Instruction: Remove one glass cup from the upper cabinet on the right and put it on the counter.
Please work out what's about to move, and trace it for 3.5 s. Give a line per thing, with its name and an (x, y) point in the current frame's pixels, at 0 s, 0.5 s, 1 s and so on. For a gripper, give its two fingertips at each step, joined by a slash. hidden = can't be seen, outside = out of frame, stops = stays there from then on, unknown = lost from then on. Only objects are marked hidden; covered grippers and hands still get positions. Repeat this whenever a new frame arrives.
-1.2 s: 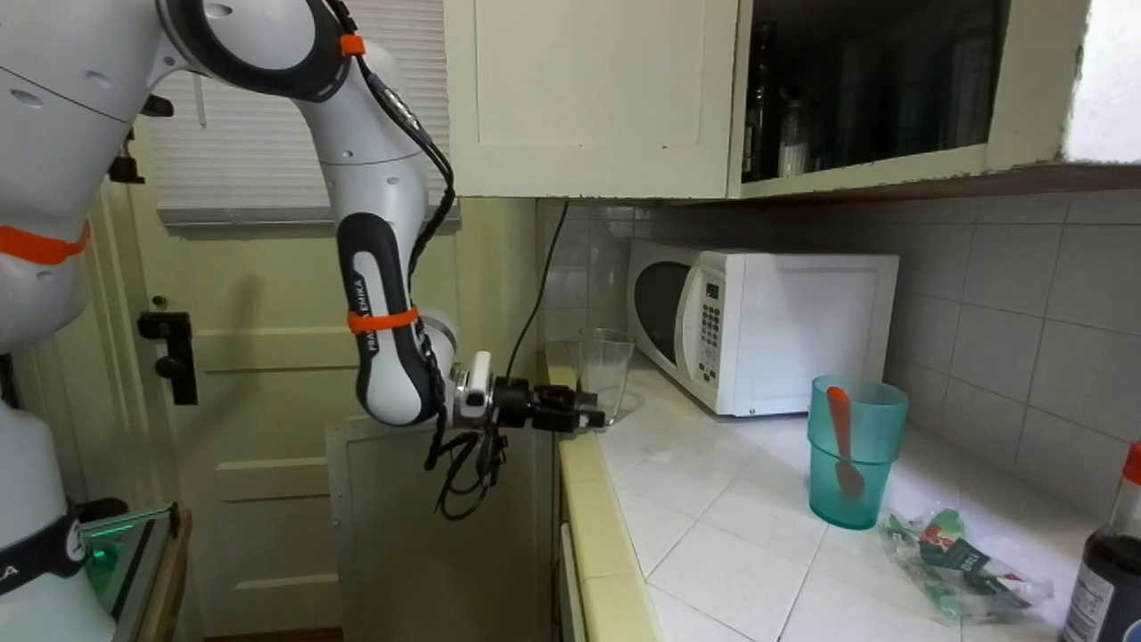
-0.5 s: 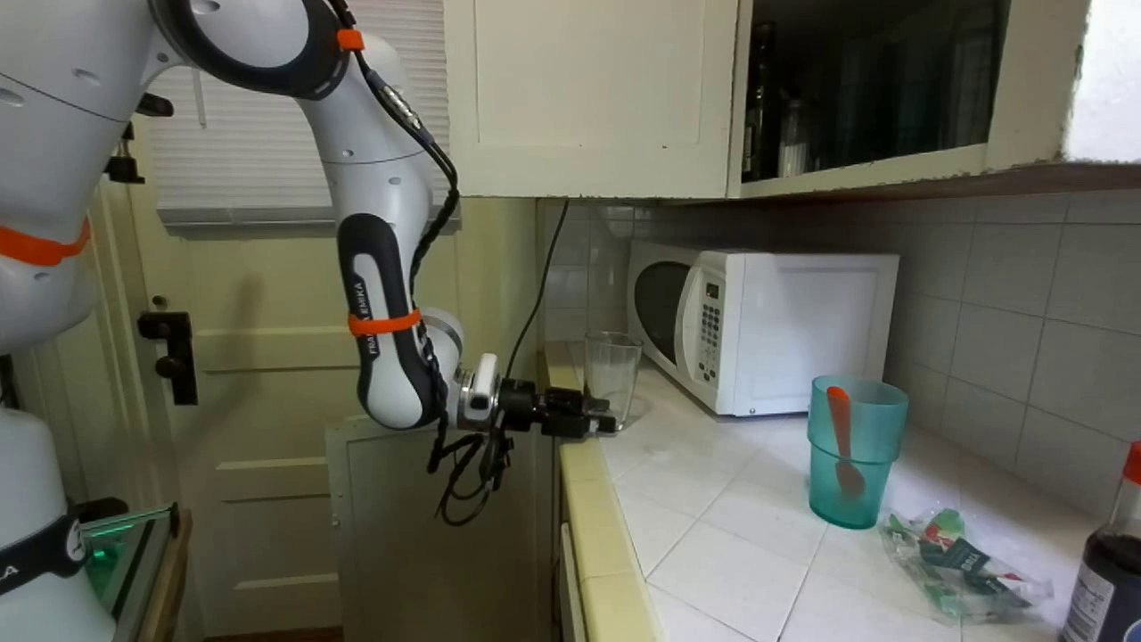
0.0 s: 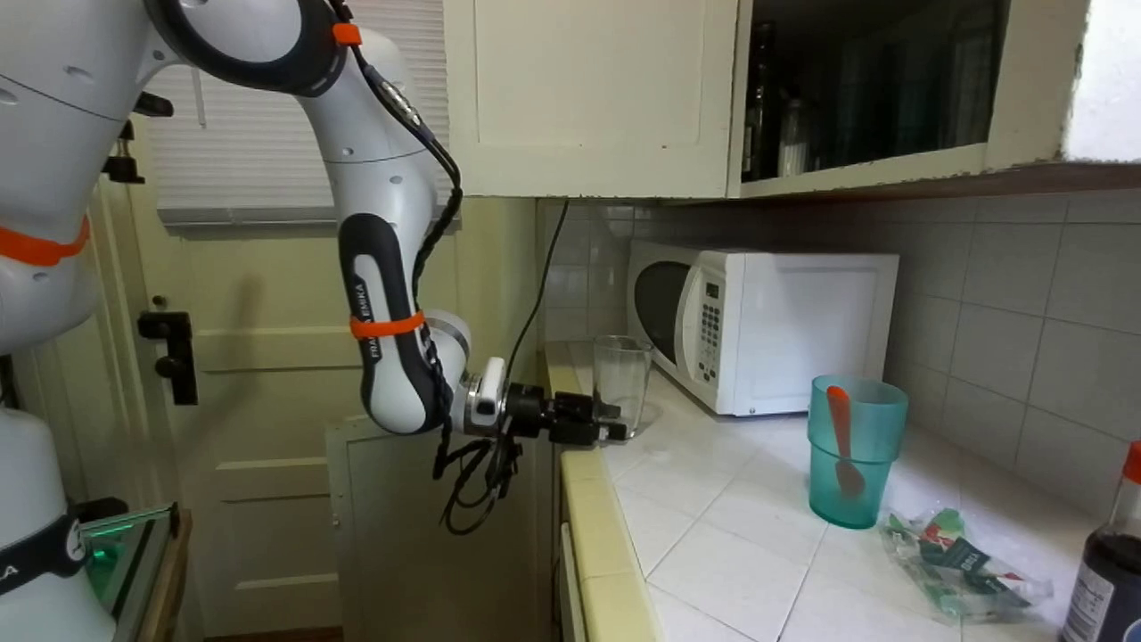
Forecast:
gripper: (625, 430)/(619, 413) (626, 434)/(620, 413) (621, 437)/(616, 414) (599, 429)/(593, 408) (588, 432)/(584, 410) (541, 456)/(541, 436) (559, 474)/(557, 467) (576, 465)/(562, 485)

